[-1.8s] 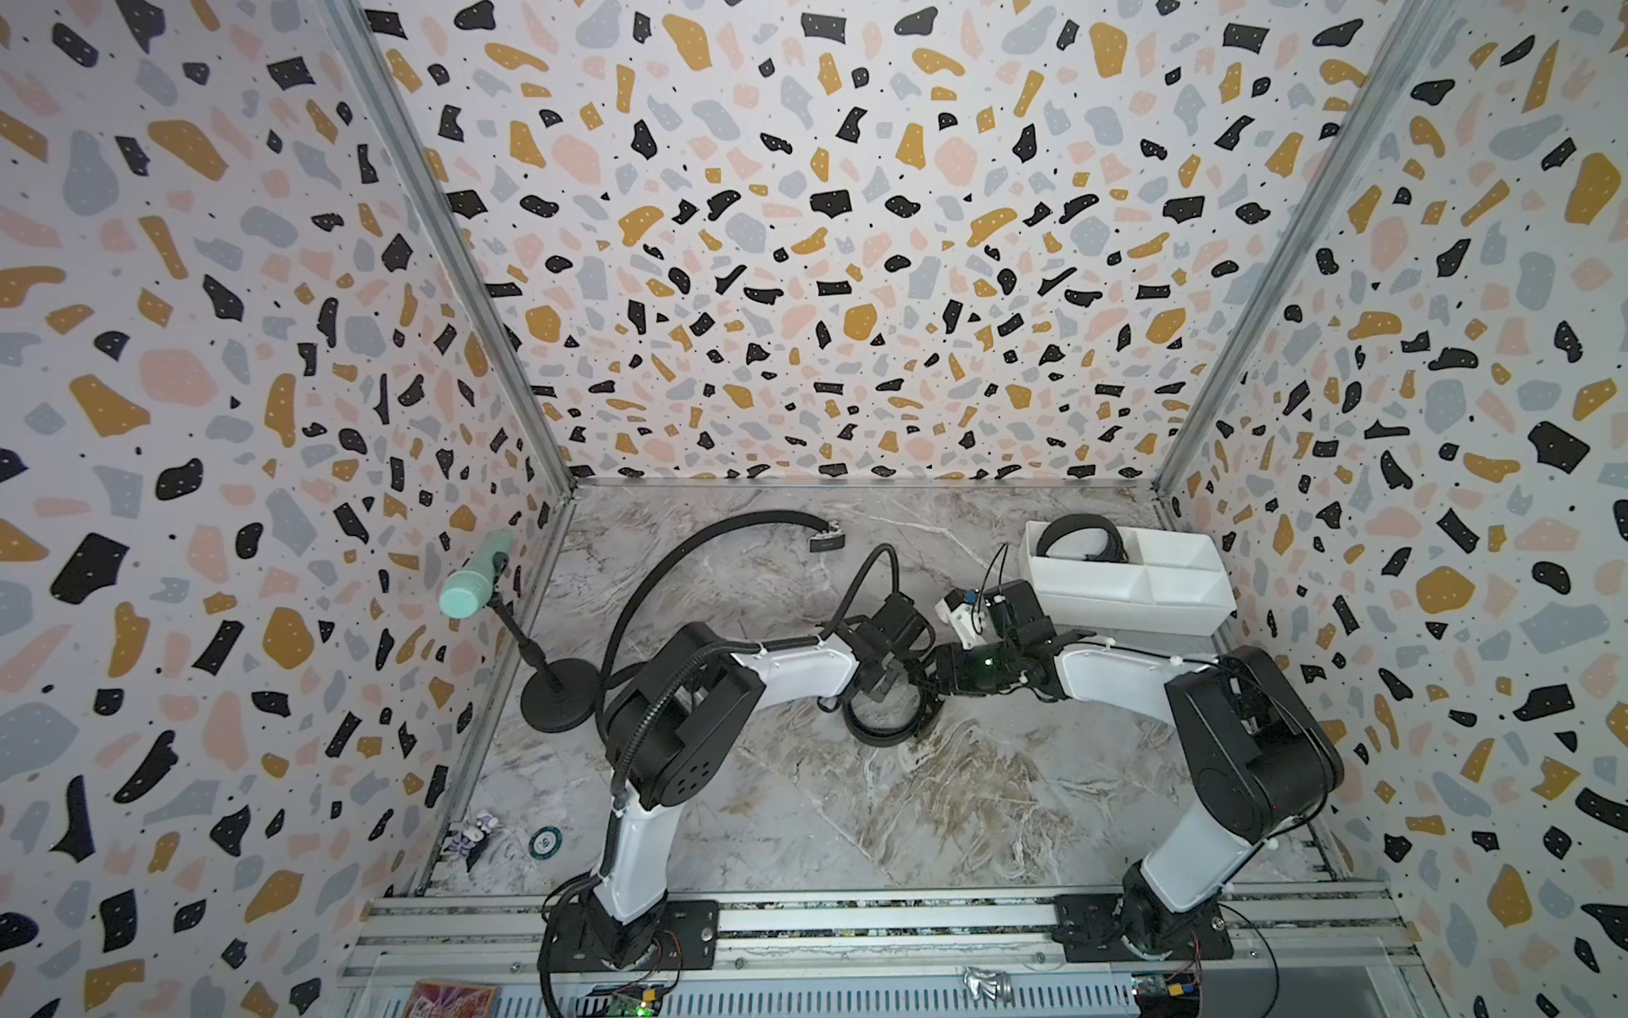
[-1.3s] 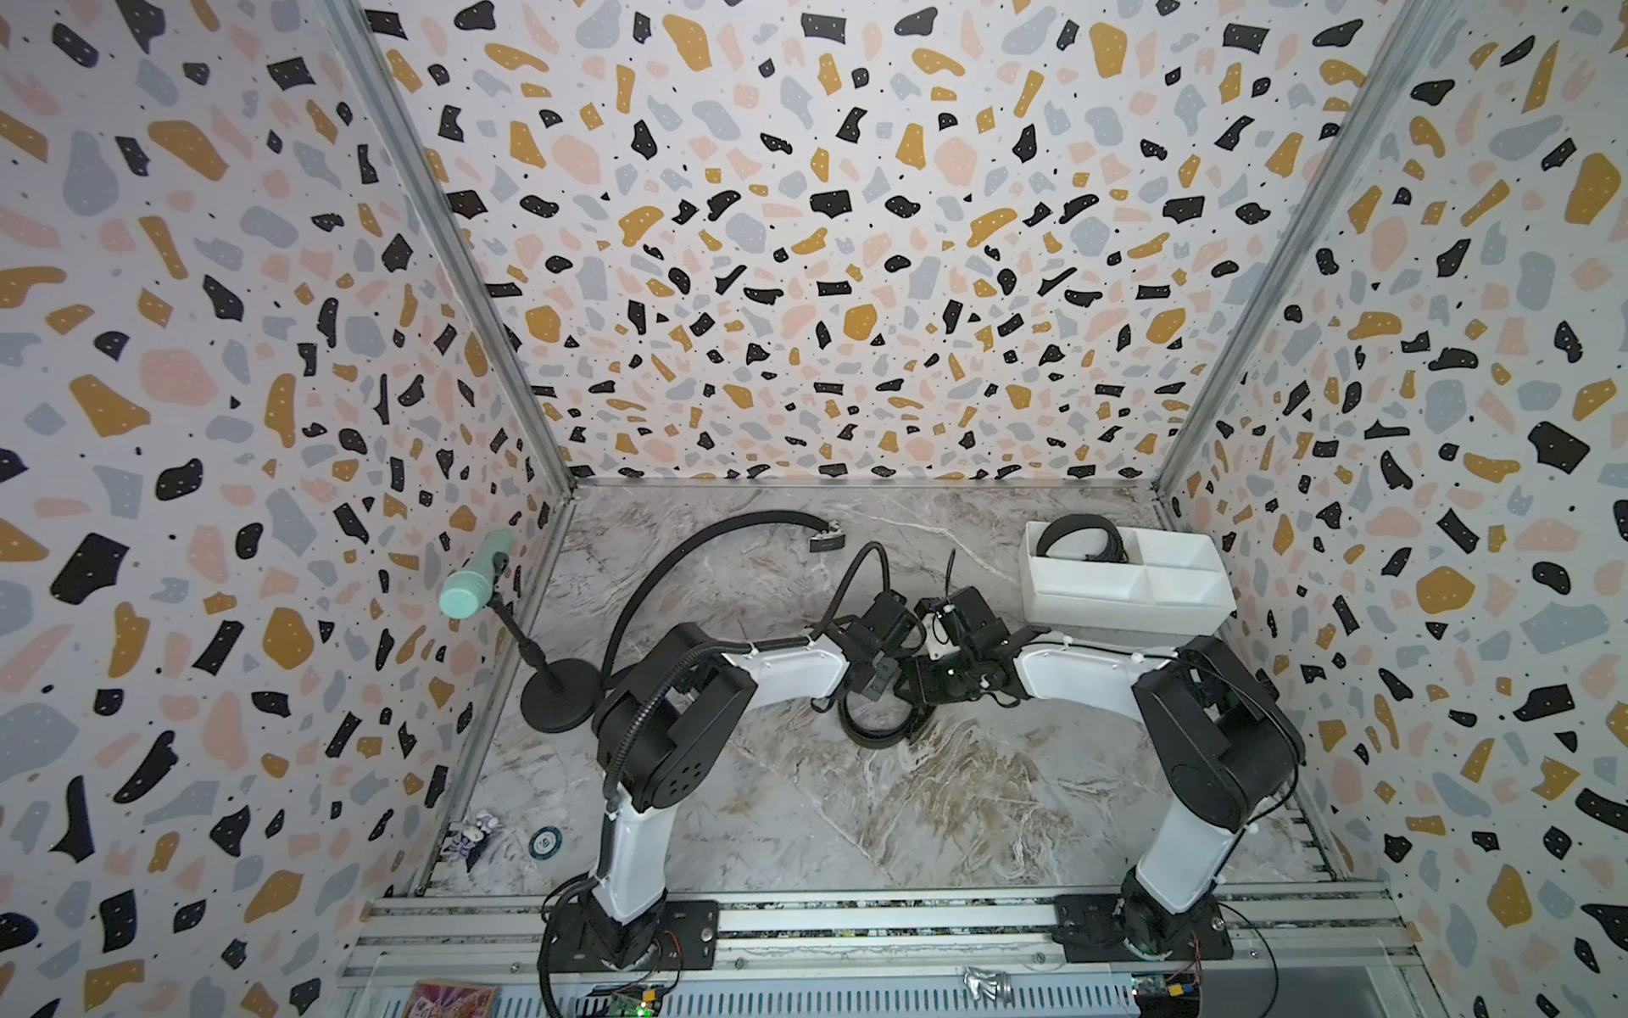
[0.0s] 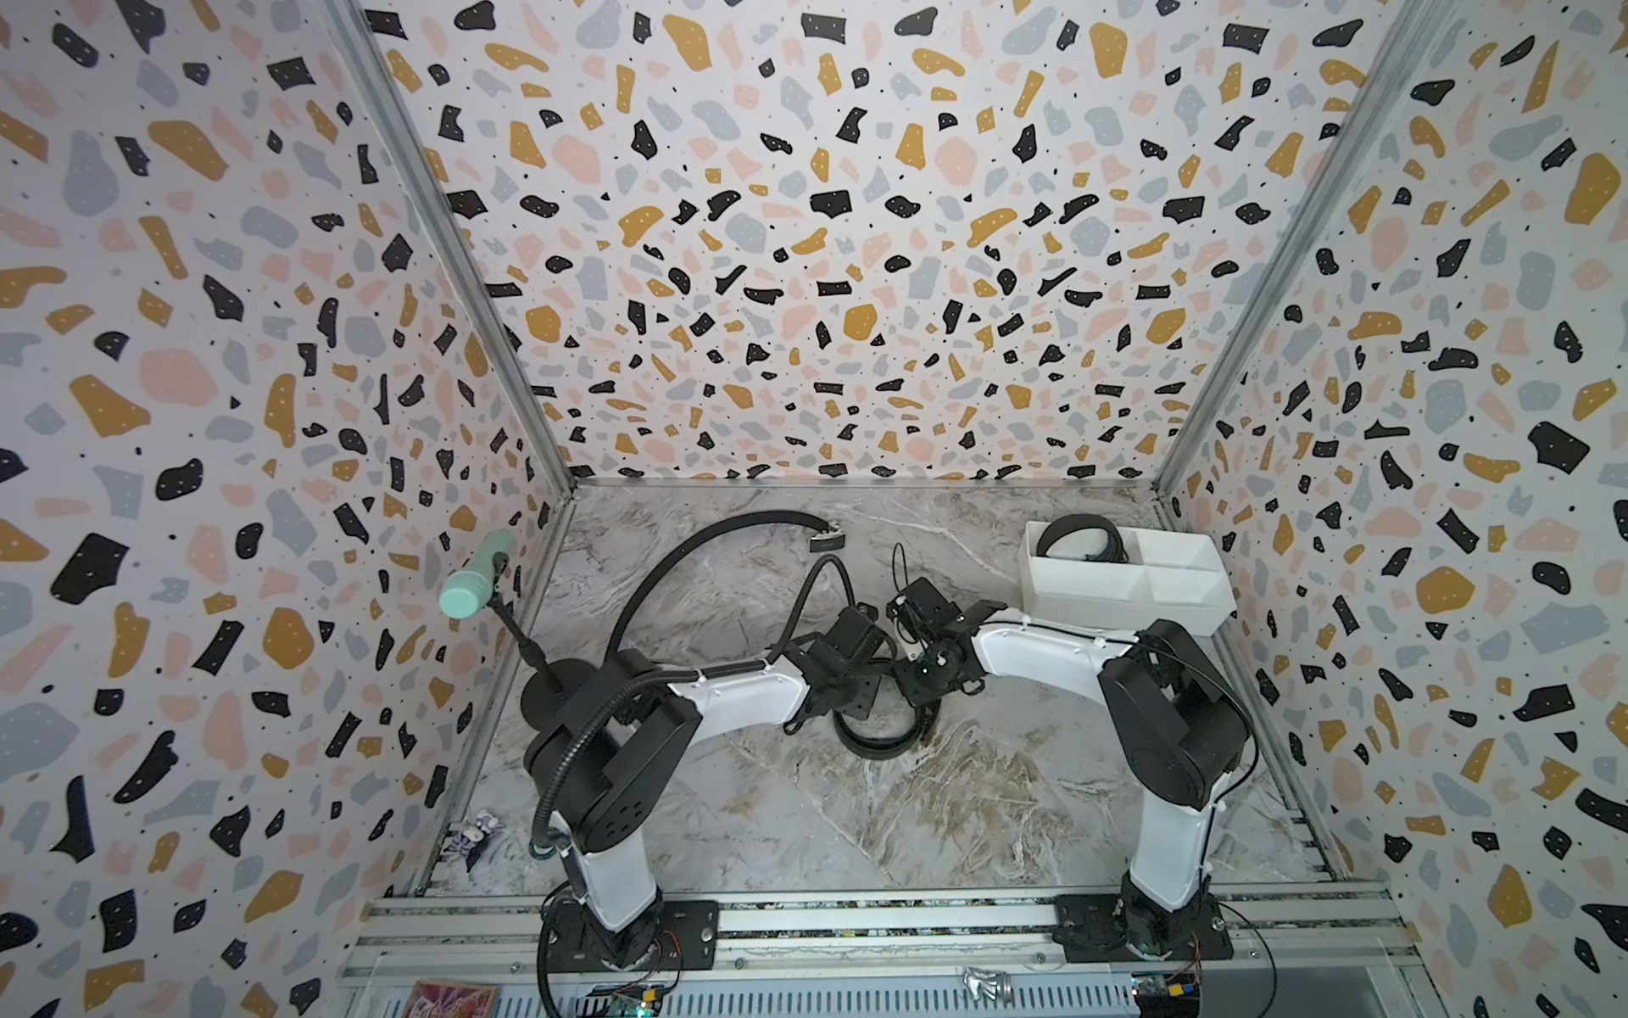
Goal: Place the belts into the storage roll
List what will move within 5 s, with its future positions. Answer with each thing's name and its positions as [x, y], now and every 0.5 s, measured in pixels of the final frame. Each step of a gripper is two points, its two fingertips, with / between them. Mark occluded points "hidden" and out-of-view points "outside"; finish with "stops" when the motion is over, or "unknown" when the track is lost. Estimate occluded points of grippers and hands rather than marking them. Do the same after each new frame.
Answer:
coiled black belt: [883, 715] [951, 659] [1025, 598] [1084, 551] [1086, 555] stops
left gripper: [878, 664]/[860, 705] [877, 663]/[860, 706] [876, 661]/[863, 704] [875, 659]/[865, 702] [875, 659]/[865, 702] [875, 659]/[865, 702] [875, 659]/[865, 702] [875, 659]/[865, 702] [869, 655]/[859, 699] [810, 647]/[805, 690] [747, 677]/[742, 701]
right gripper: [908, 687]/[918, 700] [980, 648]/[990, 654] [1057, 606]/[1068, 604] [1120, 575]/[1130, 567] [1121, 584]/[1131, 577] [1116, 591]/[1127, 583] [1102, 593]/[1116, 582] [1095, 595]/[1116, 579] [1094, 594]/[1122, 579] [1032, 618]/[1050, 647] [972, 643]/[984, 681]

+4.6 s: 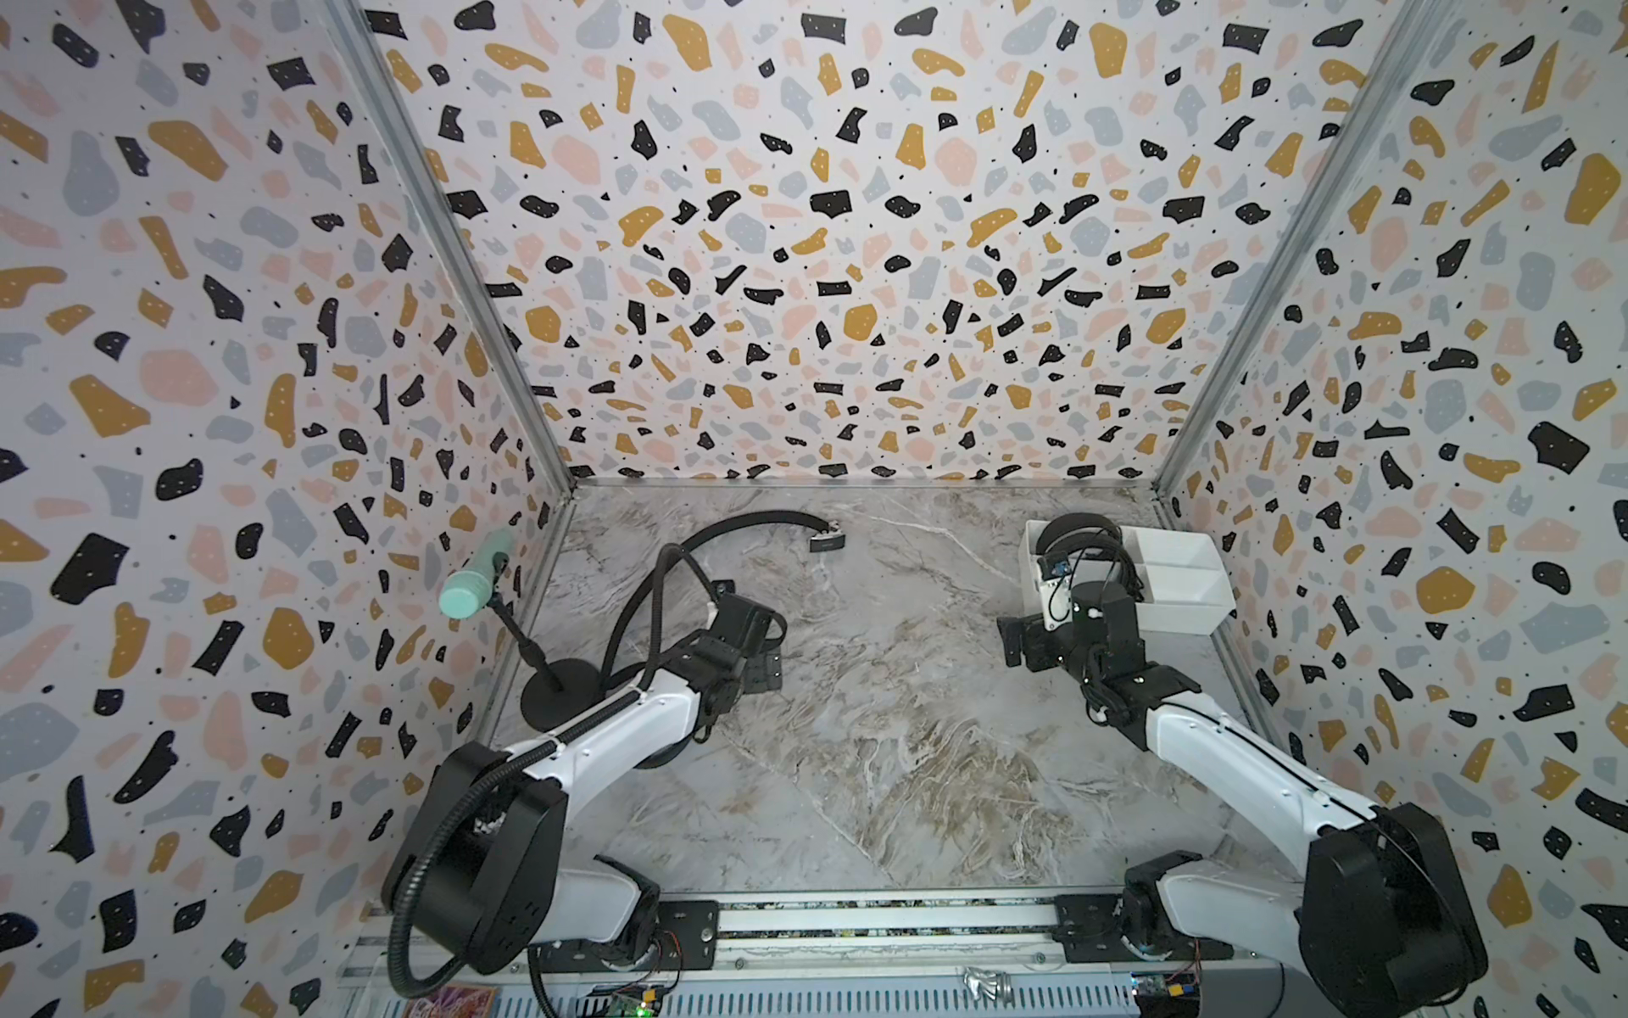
long black belt with buckle: [687, 621] [687, 621] [739, 629] [773, 636] [788, 649] [808, 667] [839, 685] [859, 695] stops
left gripper: [778, 649]/[773, 690] [735, 687]/[730, 705] [827, 684]/[822, 708] [827, 660]/[825, 695] [761, 634]/[763, 668] [744, 627]/[745, 649] [795, 625]/[793, 639] [856, 630]/[851, 640] [844, 633]/[836, 656] [835, 658]/[822, 696] [837, 699]/[821, 736]
right gripper: [1000, 626]/[1010, 664] [961, 649]/[974, 687] [939, 657]/[950, 695] [892, 678]/[903, 711] [882, 707]/[894, 732] [922, 727]/[933, 747] [916, 740]/[927, 758] [879, 745]/[892, 763] [872, 722]/[889, 749] [870, 657]/[888, 690] [844, 602]/[857, 633]

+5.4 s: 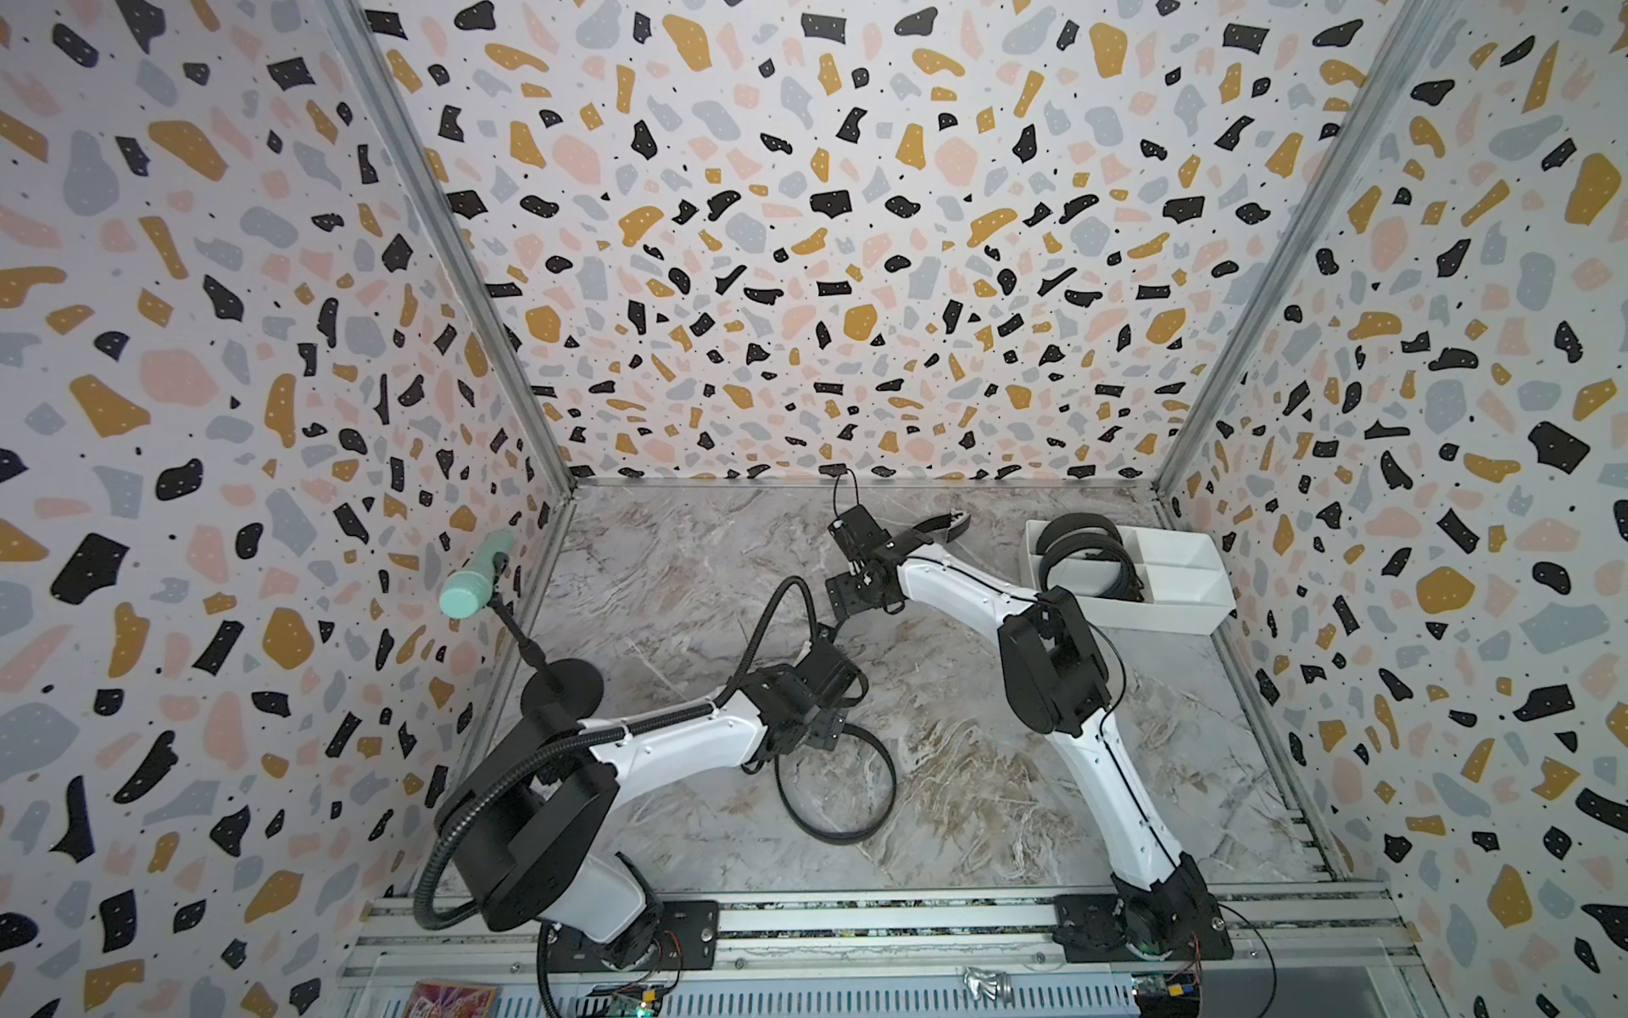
long black belt with buckle: [852, 692] [855, 695] [853, 693] [854, 697] [857, 705] [858, 670] [864, 643] stops
left gripper: [847, 710]/[829, 746] [847, 725]/[829, 758] [841, 733]/[825, 756] [820, 720]/[808, 735] [796, 708]/[786, 720] [784, 684]/[776, 697] [783, 666]/[776, 678] [803, 654]/[796, 667] [840, 645]/[831, 668] [882, 646]/[866, 683] [902, 678]/[880, 708]
right gripper: [829, 588]/[839, 618] [837, 590]/[847, 618] [846, 600]/[855, 621] [857, 645]/[865, 663] [865, 710]/[872, 728] [914, 650]/[922, 669] [960, 631]/[969, 648] [937, 696]/[947, 714] [913, 693]/[923, 719] [938, 629]/[948, 665] [931, 643]/[942, 677]

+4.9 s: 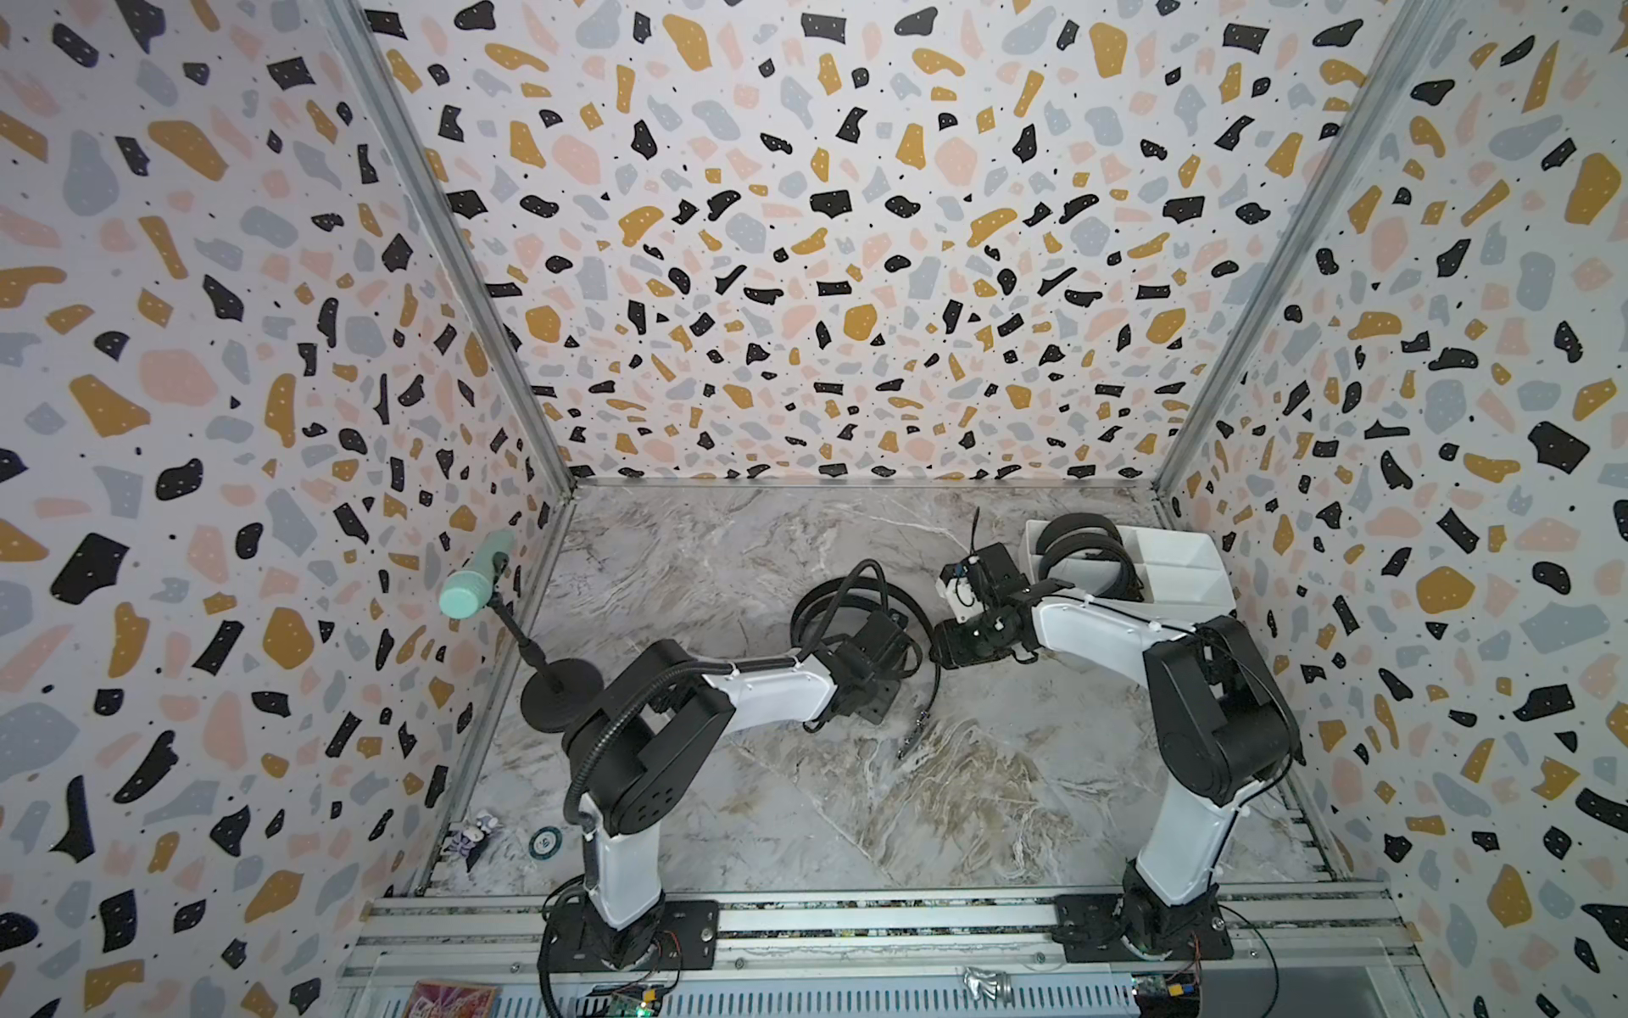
long black belt with buckle: [870, 649] [875, 664] [869, 693] [857, 674] [854, 670] [850, 667] [850, 667] [852, 667] [870, 659] stops
left gripper: [898, 685]/[872, 718] [918, 653]/[905, 673] [905, 639]/[895, 654] [902, 634]/[891, 652] [903, 642]/[887, 677] [886, 690]/[868, 724] [881, 716]/[864, 744] [872, 720]/[857, 746] [837, 705]/[827, 720] [824, 697]/[814, 713] [819, 690]/[809, 705]
right gripper: [933, 631]/[944, 667] [920, 689]/[930, 717] [876, 721]/[884, 741] [854, 725]/[867, 741] [903, 646]/[912, 674] [906, 608]/[916, 634] [898, 621]/[911, 640] [900, 631]/[913, 649] [921, 634]/[931, 646] [944, 636]/[954, 649] [952, 642]/[962, 655]

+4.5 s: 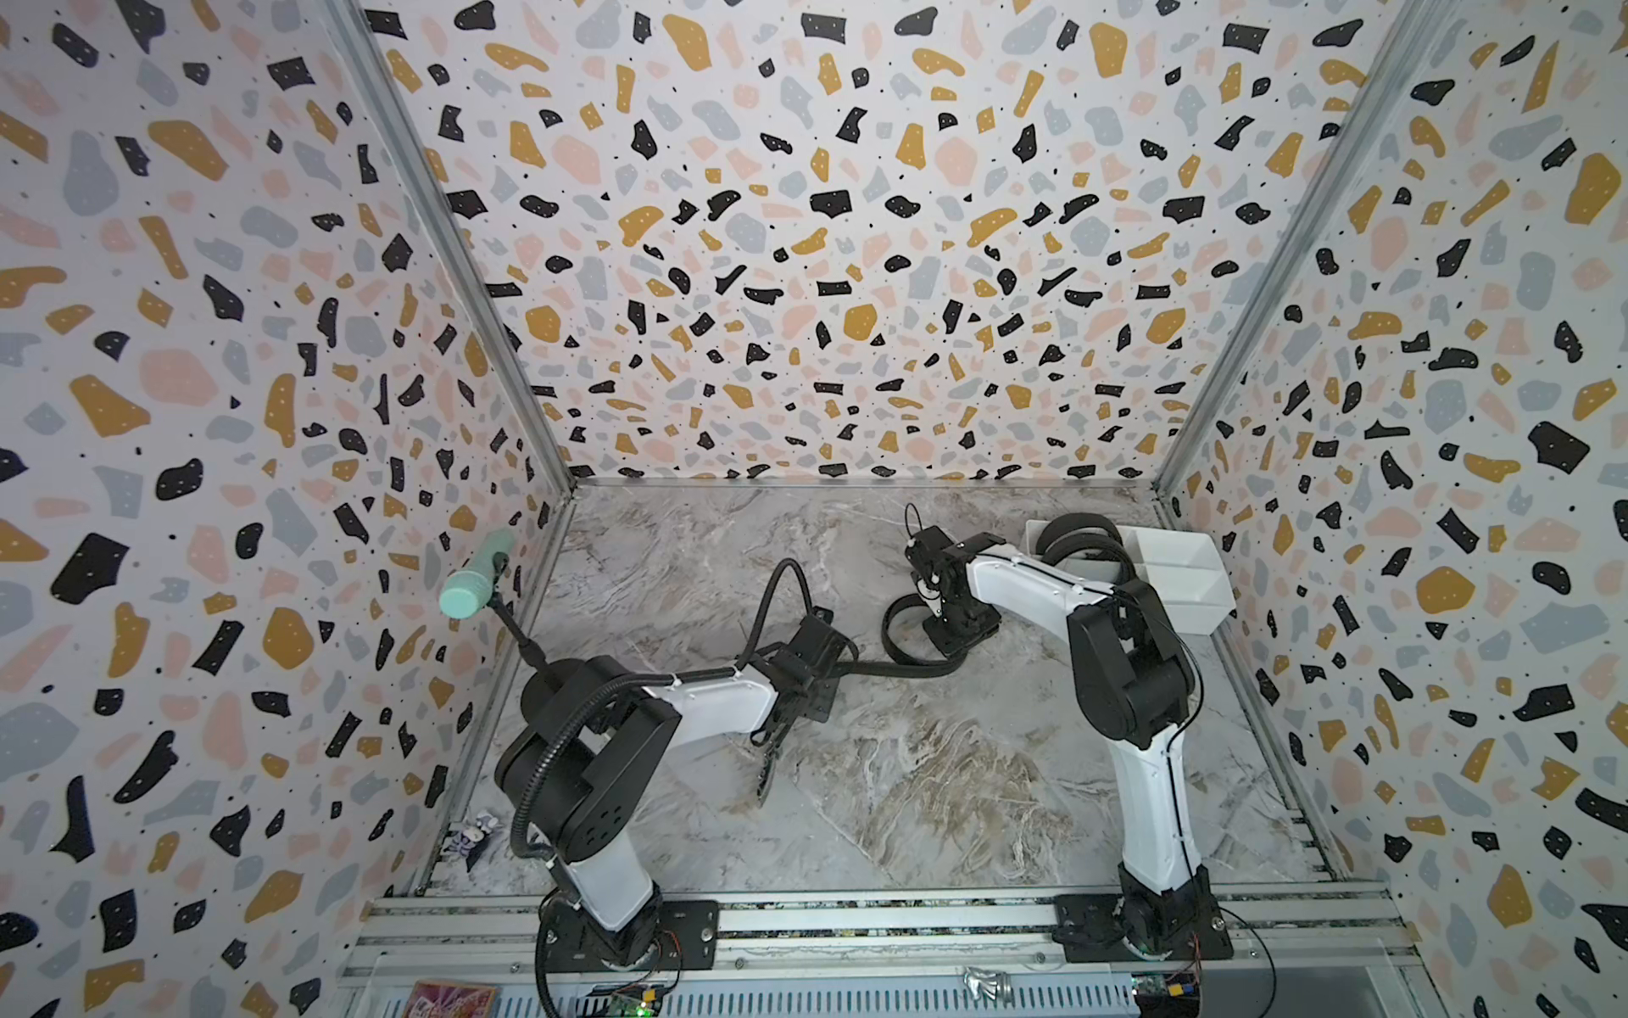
long black belt with buckle: [878, 662] [880, 665] [882, 668] [889, 673] [906, 682] [903, 685] [897, 693] [890, 705] stops
left gripper: [824, 697]/[814, 713] [819, 690]/[809, 705] [814, 682]/[804, 697] [826, 670]/[816, 686] [862, 654]/[852, 669] [862, 641]/[850, 669] [869, 658]/[858, 693] [898, 624]/[890, 654] [879, 626]/[873, 660] [861, 661]/[853, 685] [870, 645]/[862, 674]
right gripper: [944, 636]/[954, 649] [952, 642]/[962, 655] [959, 648]/[970, 661] [960, 659]/[971, 672] [951, 677]/[961, 690] [951, 677]/[961, 690] [947, 685]/[957, 698] [936, 700]/[946, 715] [934, 702]/[944, 717] stops

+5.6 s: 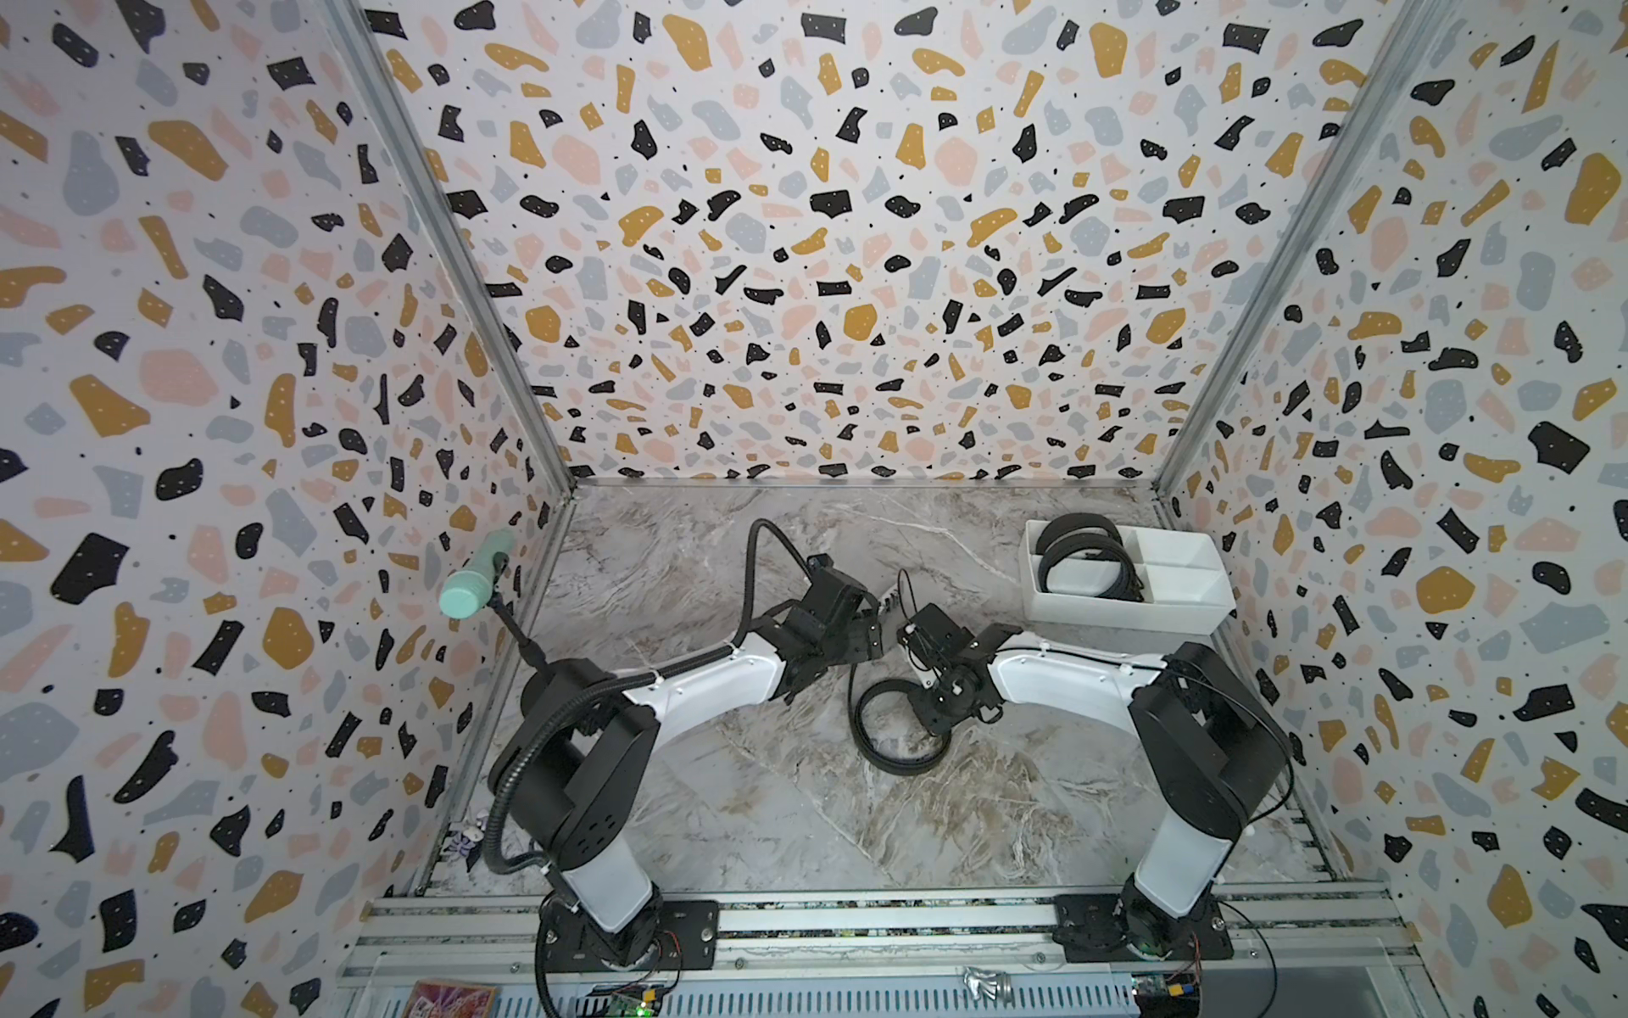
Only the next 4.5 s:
left gripper: [878, 624]/[870, 659] [865, 689]/[853, 723] [886, 710]/[869, 738] [882, 711]/[867, 730] [879, 713]/[866, 729] [876, 715]/[865, 728] stops
right gripper: [928, 713]/[939, 728] [928, 713]/[939, 728] [926, 714]/[938, 730] [917, 694]/[930, 713] [902, 642]/[915, 664] [887, 589]/[899, 614] [908, 635]/[920, 659] [922, 668]/[934, 690] [908, 657]/[921, 677] [891, 680]/[906, 700]

